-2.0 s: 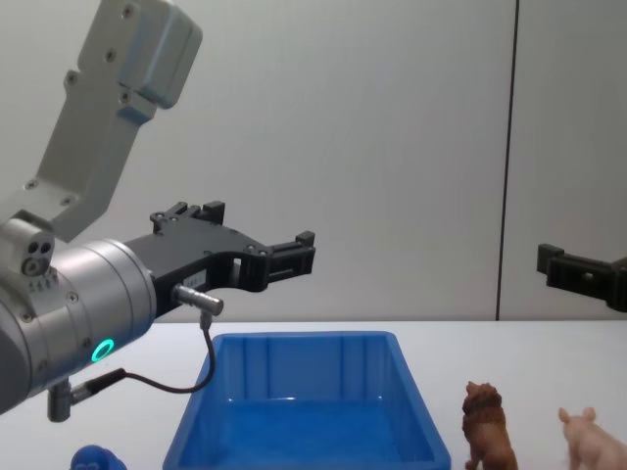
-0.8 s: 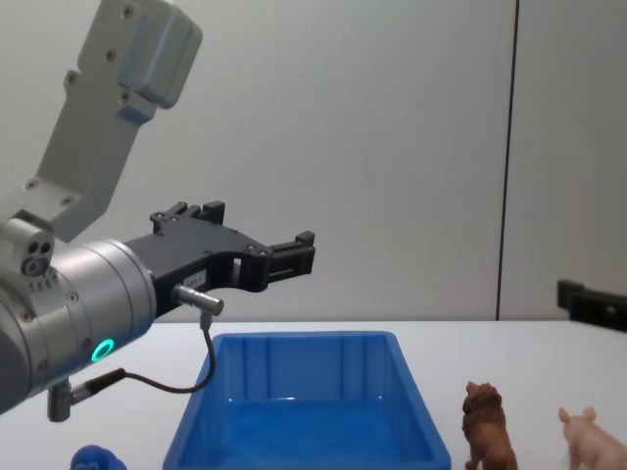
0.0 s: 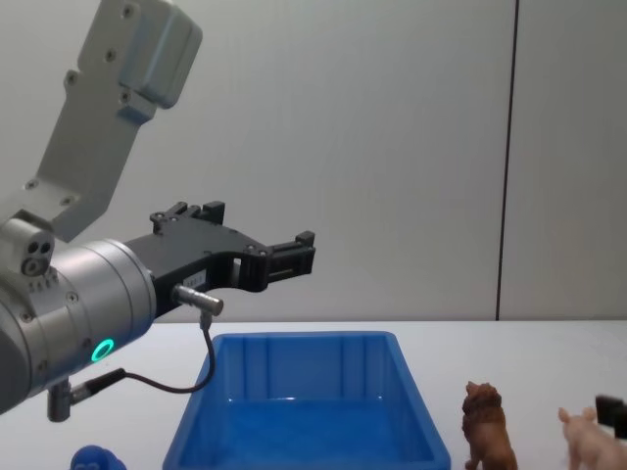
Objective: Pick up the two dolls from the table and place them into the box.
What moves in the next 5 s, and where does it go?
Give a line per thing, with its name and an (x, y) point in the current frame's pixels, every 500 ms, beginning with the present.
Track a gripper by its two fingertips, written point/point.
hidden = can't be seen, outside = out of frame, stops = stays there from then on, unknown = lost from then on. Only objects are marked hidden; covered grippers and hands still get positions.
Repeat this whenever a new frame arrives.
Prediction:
pink toy pig: (600, 446) (600, 446) (600, 446) (590, 432) (558, 351) (488, 281) (414, 278) (368, 348) (321, 418) stops
right gripper: (602, 409)/(625, 393) (580, 466)/(625, 446) outside (575, 468)/(609, 459) (547, 391)/(582, 381) (477, 319)/(513, 310) (417, 291)/(459, 282) (407, 301)/(464, 289) (397, 311)/(468, 296) (424, 346)/(492, 334) (451, 382)/(516, 373)

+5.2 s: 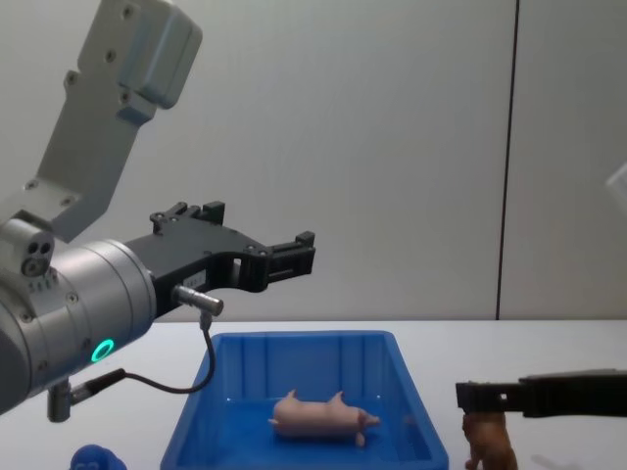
pink toy pig: (321, 418) (321, 418) (321, 418) (321, 418) (321, 418) (320, 414) (319, 409) (317, 404) stops
brown toy lion: (488, 435) (488, 435) (495, 429) (479, 362) (421, 296) (394, 329) (375, 387) (356, 446) stops
left gripper: (216, 210)/(307, 241) (216, 210)/(307, 241) (216, 210)/(307, 241) (216, 210)/(307, 241) (216, 210)/(307, 241) (216, 210)/(307, 241) (216, 210)/(307, 241) (216, 210)/(307, 241) (210, 211)/(301, 243) (152, 245)/(244, 281) (99, 307)/(191, 347)
right gripper: (461, 396)/(525, 389) (458, 411)/(507, 405) (465, 405)/(487, 402) (451, 329)/(472, 327) (395, 265)/(417, 261) (387, 262)/(423, 258) (391, 276)/(443, 272) (395, 289)/(463, 285) (431, 301)/(498, 292) (441, 304)/(507, 293) (444, 305)/(511, 294)

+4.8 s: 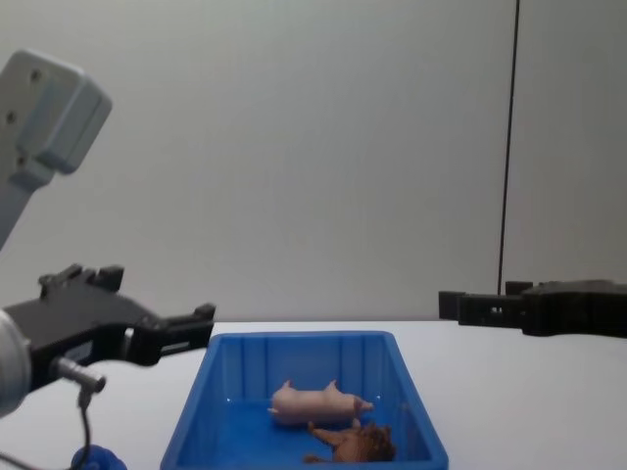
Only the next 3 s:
blue toy figure: (98, 464) hidden (98, 464) (98, 464) (98, 464) (98, 444) (146, 345)
left gripper: (114, 274)/(207, 313) (76, 355)/(168, 398) (54, 405)/(144, 447) (58, 419)/(144, 460) (69, 442)/(142, 468) (75, 432)/(132, 452) (122, 337)/(174, 356)

